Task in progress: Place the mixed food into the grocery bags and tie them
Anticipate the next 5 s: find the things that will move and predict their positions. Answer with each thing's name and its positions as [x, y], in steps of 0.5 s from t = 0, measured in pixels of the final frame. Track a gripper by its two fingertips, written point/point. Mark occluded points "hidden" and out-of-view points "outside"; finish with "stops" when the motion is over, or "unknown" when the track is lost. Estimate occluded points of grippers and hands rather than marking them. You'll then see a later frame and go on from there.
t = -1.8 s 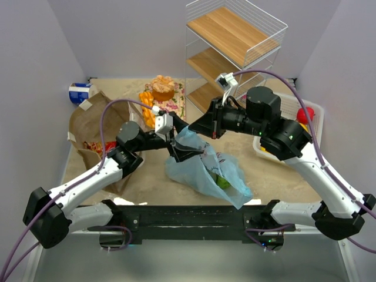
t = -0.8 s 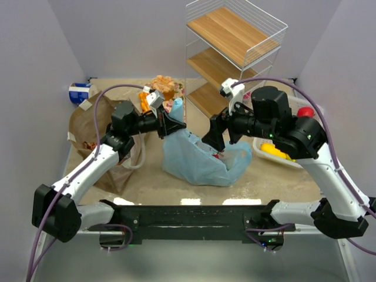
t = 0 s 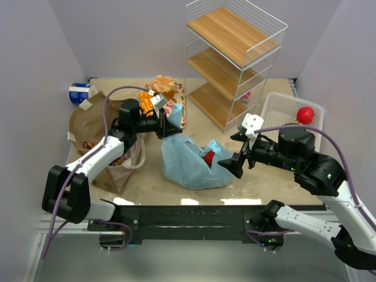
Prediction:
light blue plastic bag: [194, 160] [195, 160] [195, 156] [194, 148] [193, 156] [195, 157] [196, 159] stops
robot's left gripper: [182, 130]/[182, 130] [182, 132]/[182, 132] [182, 132]/[182, 132] [167, 121]/[167, 121] [169, 132]/[169, 132] [205, 135]/[205, 135] [206, 145]/[207, 147] [197, 139]/[201, 150] [191, 140]/[193, 154] [199, 138]/[201, 153] [207, 142]/[208, 157]
robot's right gripper: [217, 160]/[229, 136] [204, 156]/[211, 129] [197, 146]/[197, 145] [233, 110]/[234, 110] [245, 127]/[245, 127] [208, 126]/[208, 126] [193, 131]/[194, 130] [190, 136]/[190, 135] [198, 128]/[198, 127] [190, 131]/[190, 131] [186, 130]/[186, 129]

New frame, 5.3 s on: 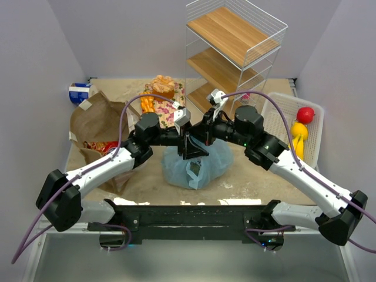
robot's left gripper: [208, 142]/[209, 153] [208, 147]/[208, 147] [207, 149]/[207, 149] [206, 152]/[206, 152] [202, 144]/[205, 156] [192, 131]/[198, 152] [204, 135]/[207, 143] [192, 132]/[193, 134] [193, 138]/[197, 145] [194, 145]/[194, 145] [193, 146]/[193, 146]
robot's right gripper: [187, 130]/[187, 130] [187, 128]/[195, 122] [200, 118]/[212, 111] [192, 134]/[203, 129] [195, 133]/[195, 133] [197, 131]/[197, 131] [198, 132]/[199, 132] [206, 132]/[207, 132] [204, 136]/[205, 136] [200, 143]/[204, 138] [195, 154]/[200, 144]

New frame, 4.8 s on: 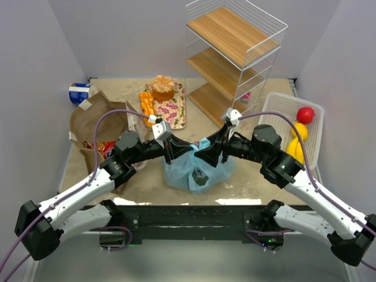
robot's left gripper: [194, 146]/[194, 146] [191, 146]/[191, 146] [196, 134]/[199, 156] [205, 151]/[204, 166] [205, 158]/[204, 160] [204, 158]/[204, 159] [204, 158]/[204, 159] [204, 156]/[203, 161] [204, 155]/[204, 155] [205, 151]/[205, 151] [203, 150]/[203, 150]
robot's right gripper: [195, 153]/[201, 141] [199, 150]/[199, 150] [201, 151]/[201, 151] [201, 149]/[202, 149] [196, 155]/[203, 144] [199, 150]/[205, 142] [204, 145]/[209, 140] [209, 142]/[210, 141] [213, 144]/[213, 144] [205, 159]/[205, 158] [202, 162]/[203, 161]

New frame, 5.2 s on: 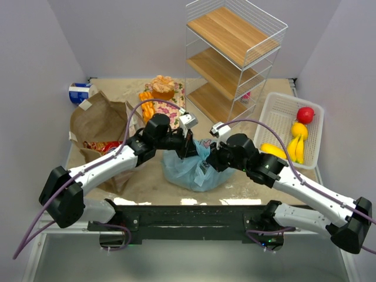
robot's left gripper: [202, 152]/[202, 152] [203, 157]/[204, 163] [207, 155]/[208, 157] [206, 155]/[206, 155] [206, 157]/[206, 157] [206, 158]/[206, 158] [205, 159]/[205, 159] [203, 158]/[203, 158] [203, 160]/[203, 160] [203, 162]/[203, 162] [201, 158]/[205, 175]
robot's right gripper: [207, 160]/[208, 159] [208, 162]/[209, 161] [209, 163]/[210, 162] [213, 168]/[224, 160] [213, 166]/[218, 167] [210, 162]/[214, 165] [205, 156]/[210, 163] [204, 153]/[209, 163] [199, 152]/[203, 164] [197, 149]/[199, 154] [204, 147]/[204, 148]

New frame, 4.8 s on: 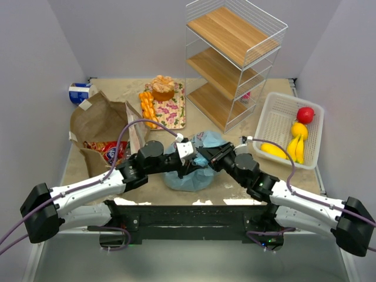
light blue plastic bag: [195, 162] [198, 160] [200, 161] [204, 164] [203, 164] [204, 163] [207, 162] [208, 161] [207, 161] [203, 162] [201, 165]
robot's left gripper: [204, 162]/[205, 166] [199, 155]/[204, 176] [208, 166]/[208, 168] [212, 169]/[217, 184] [197, 150]/[204, 159] stops
robot's right gripper: [199, 149]/[199, 150] [208, 144]/[208, 145] [209, 143]/[209, 144] [211, 139]/[211, 139] [206, 140]/[206, 140] [207, 142]/[214, 140] [215, 139]/[226, 135] [222, 137]/[235, 133] [219, 142]/[231, 140] [210, 144]/[217, 142] [205, 147]/[205, 147]

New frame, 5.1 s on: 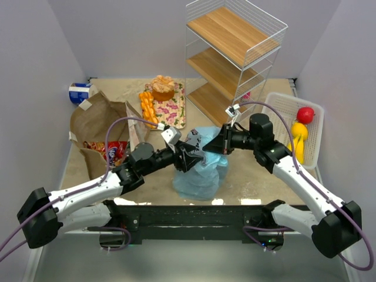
light blue plastic bag: [201, 165] [198, 170] [197, 175] stops
robot's left gripper: [195, 147]/[203, 156] [194, 150]/[199, 159] [201, 152]/[203, 162] [203, 151]/[204, 157] [204, 156]/[204, 156] [203, 157]/[203, 157] [203, 158]/[203, 158] [203, 158]/[203, 158] [203, 157]/[203, 157] [203, 156]/[203, 156] [198, 157]/[198, 157]
robot's right gripper: [203, 148]/[203, 148] [201, 152]/[201, 152] [201, 152]/[201, 153] [201, 153]/[201, 153] [201, 153]/[201, 153] [204, 154]/[205, 155] [218, 153]/[221, 153] [223, 167]/[227, 162] [221, 172]/[225, 168] [220, 166]/[220, 166] [231, 149]/[231, 149]

